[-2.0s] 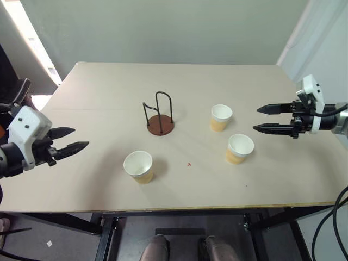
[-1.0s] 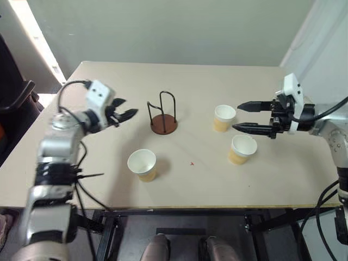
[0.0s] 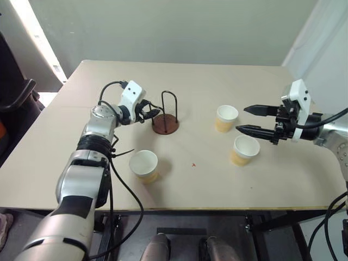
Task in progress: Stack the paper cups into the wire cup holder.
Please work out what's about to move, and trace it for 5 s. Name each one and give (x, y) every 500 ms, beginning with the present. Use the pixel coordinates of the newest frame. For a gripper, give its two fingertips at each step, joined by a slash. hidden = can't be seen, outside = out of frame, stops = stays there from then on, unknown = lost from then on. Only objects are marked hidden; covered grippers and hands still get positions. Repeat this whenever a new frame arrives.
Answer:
wire cup holder with wooden base: (165, 117) (166, 116) (185, 129) (201, 157) (201, 166) (201, 166) (199, 167) (197, 167) (195, 168) stops
yellow and white paper cup: (245, 150) (247, 151) (249, 151) (248, 151) (247, 151) (247, 151) (245, 151) (249, 123) (208, 125) (206, 138) (194, 160)
yellow and white paper cup: (145, 166) (147, 166) (147, 167) (147, 167) (147, 167) (147, 167) (145, 168) (142, 169) (140, 171) stops
left gripper: (150, 102)/(161, 110) (154, 104)/(157, 106) (175, 111)/(177, 114) (192, 138)/(194, 141) (194, 146)/(196, 152) (190, 139)/(190, 158) (159, 128)/(163, 147) (140, 127)/(146, 147) (142, 132)/(148, 152) stops
right gripper: (243, 109)/(235, 127) (244, 109)/(236, 127) (248, 109)/(239, 127) (242, 135)/(237, 154) (234, 142)/(232, 163) (246, 145)/(243, 165) (240, 151)/(239, 162) (248, 128)/(244, 132) (214, 129)/(212, 139) (211, 144)/(210, 152) (198, 146)/(212, 165)

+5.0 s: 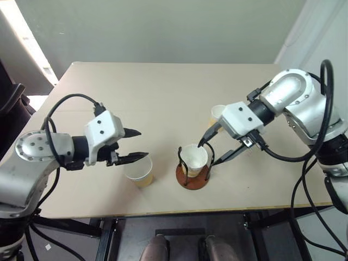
yellow and white paper cup: (221, 118) (220, 117) (219, 117) (223, 119) (223, 116) (215, 104) (204, 131) (199, 141) (195, 149) (190, 156) (192, 157)
left gripper: (142, 134)/(149, 153) (156, 102)/(167, 117) (163, 116)/(173, 131) (164, 126)/(174, 142) (160, 127)/(172, 147) (152, 134)/(163, 158) (142, 140)/(152, 165) (140, 140)/(150, 165) (138, 142)/(148, 166) (136, 143)/(145, 167) (140, 140)/(139, 164)
right gripper: (198, 146)/(212, 165) (210, 95)/(209, 119) (222, 103)/(215, 122) (223, 120)/(220, 130) (225, 118)/(220, 123) (225, 106)/(220, 115) (215, 131)/(210, 143) (207, 139)/(209, 152) (197, 136)/(209, 155) (188, 133)/(210, 159) (181, 105)/(187, 137)

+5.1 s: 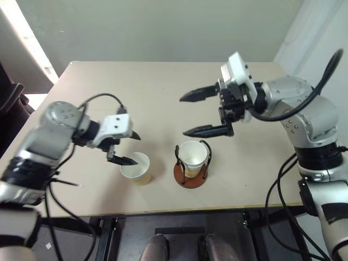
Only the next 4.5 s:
wire cup holder with wooden base: (191, 166) (191, 166) (194, 167) (197, 167) (199, 168) (200, 168) (201, 168) (203, 168) (199, 168) (196, 167)
yellow and white paper cup: (192, 161) (192, 161) (195, 161) (199, 162) (201, 162) (202, 163) (204, 163) (204, 163) (201, 164) (198, 163)
yellow and white paper cup: (192, 157) (192, 157) (195, 158) (199, 158) (201, 158) (203, 159) (205, 159) (206, 160) (202, 160) (198, 159)
yellow and white paper cup: (136, 169) (134, 167) (156, 151) (183, 132) (194, 132) (198, 137) (202, 143) (207, 151) (203, 156) (199, 155)
left gripper: (141, 139)/(138, 163) (146, 152)/(143, 161) (164, 136)/(163, 143) (190, 116)/(190, 124) (203, 113)/(200, 123) (210, 117)/(200, 130) (217, 121)/(199, 137) (233, 106)/(219, 132) (178, 101)/(171, 126) (94, 147)/(101, 169)
right gripper: (179, 100)/(183, 133) (195, 121)/(200, 154) (214, 122)/(218, 154) (234, 120)/(233, 152) (243, 120)/(241, 151) (243, 120)/(240, 150) (244, 119)/(239, 149) (243, 121)/(239, 151) (243, 123)/(243, 152) (267, 136)/(268, 158)

